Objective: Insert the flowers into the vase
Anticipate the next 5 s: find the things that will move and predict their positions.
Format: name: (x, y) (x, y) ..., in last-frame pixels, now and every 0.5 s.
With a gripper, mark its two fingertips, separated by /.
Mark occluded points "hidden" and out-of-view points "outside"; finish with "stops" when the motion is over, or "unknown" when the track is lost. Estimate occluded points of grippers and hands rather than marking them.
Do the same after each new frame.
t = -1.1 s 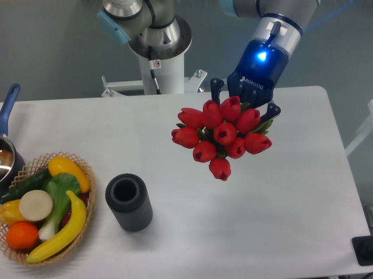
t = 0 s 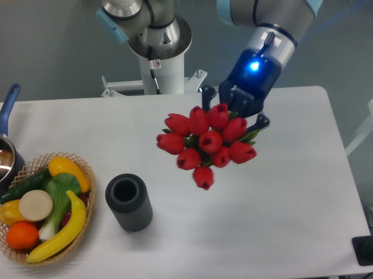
red tulip bouquet: (207, 143) (147, 137) (113, 133) (93, 142) (95, 152) (97, 158) (99, 164) (103, 170) (108, 176) (113, 178) (116, 180)
gripper: (215, 153)/(204, 147) (162, 161)/(154, 153) (117, 154)/(111, 145) (106, 166)/(100, 157) (108, 176)/(103, 166) (109, 180)/(103, 170) (109, 183)/(103, 173) (110, 186)/(105, 176) (114, 192)/(108, 182) (120, 191)/(115, 182) (123, 193)/(118, 184)

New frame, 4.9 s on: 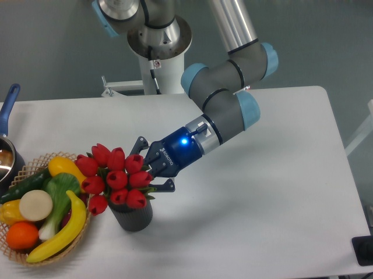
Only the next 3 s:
gripper: (123, 193)/(118, 184) (124, 193)/(118, 184) (125, 193)/(119, 183) (132, 199)/(118, 176) (136, 199)/(120, 174) (155, 195)/(132, 165) (180, 184)/(154, 159)

